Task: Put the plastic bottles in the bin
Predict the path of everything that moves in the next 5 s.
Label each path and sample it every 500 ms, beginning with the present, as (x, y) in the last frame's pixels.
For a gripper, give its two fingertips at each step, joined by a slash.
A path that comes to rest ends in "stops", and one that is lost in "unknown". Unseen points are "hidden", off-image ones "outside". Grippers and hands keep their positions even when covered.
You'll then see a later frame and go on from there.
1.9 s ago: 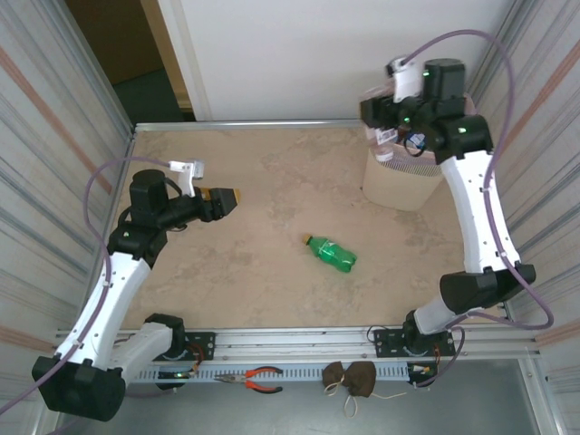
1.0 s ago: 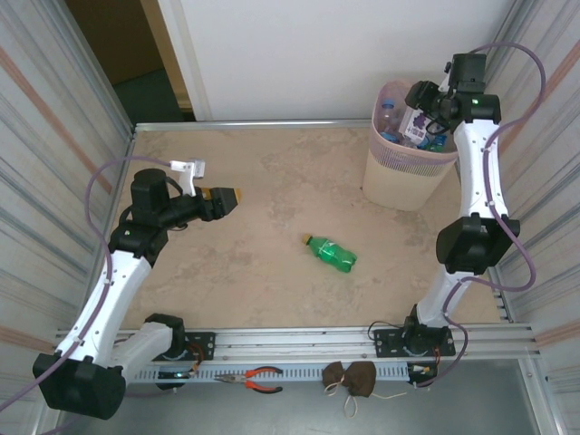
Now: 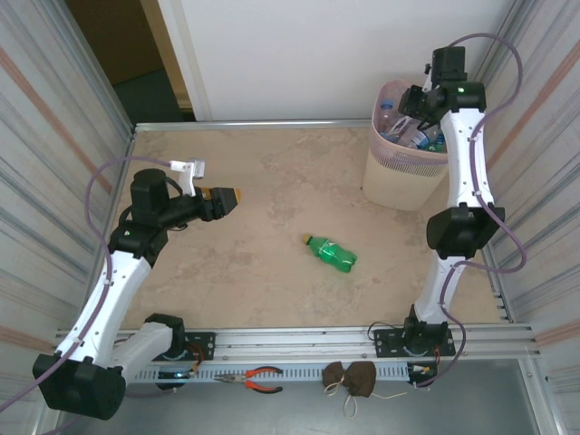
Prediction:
green plastic bottle: (331, 253) (331, 253) (331, 253) (331, 253) (331, 253) (331, 253) (331, 253) (331, 252) (332, 252) (341, 241) (380, 189)
robot's left gripper: (224, 192)/(240, 193) (224, 192)/(240, 193) (223, 191)/(239, 193) (223, 189)/(238, 192) (224, 189)/(239, 192) (228, 187)/(242, 203) (221, 192)/(238, 214) stops
robot's right gripper: (406, 107)/(421, 111) (411, 113)/(421, 115) (411, 121)/(422, 122) (411, 126)/(424, 127) (392, 128)/(408, 127) (329, 198)/(343, 189) (309, 239)/(320, 226) (301, 250)/(313, 235) (304, 247)/(311, 237) (306, 237)/(312, 230) (325, 179)/(332, 171)

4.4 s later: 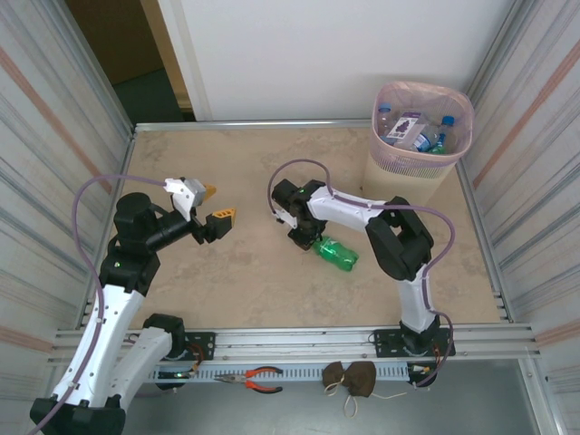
green plastic bottle: (333, 251) (372, 199) (412, 147) (443, 104) (440, 97) (428, 100) (422, 102) (421, 104) stops
robot's right gripper: (306, 243)/(312, 235) (317, 195)/(324, 187) (376, 115)/(387, 107) (432, 68)/(443, 60) (423, 67)/(433, 59) (405, 91)/(416, 79) (402, 77)/(424, 60) (425, 78)/(440, 81) (417, 92)/(431, 95) (423, 91)/(440, 94) (419, 152)/(450, 156)

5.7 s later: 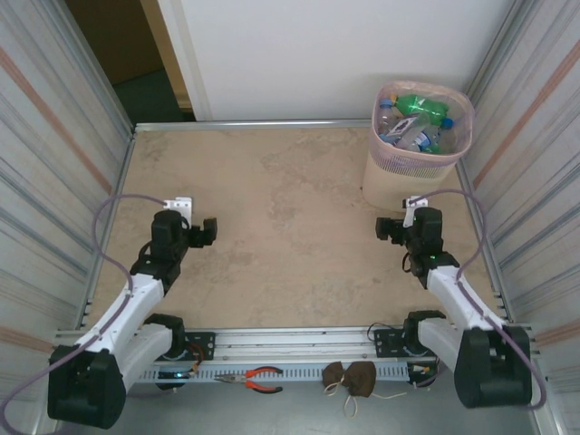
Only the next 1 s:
robot's left gripper: (177, 218)/(209, 219) (176, 212)/(207, 214) (181, 204)/(210, 207)
robot's right gripper: (383, 218)/(415, 218) (379, 208)/(410, 207) (384, 204)/(414, 206)

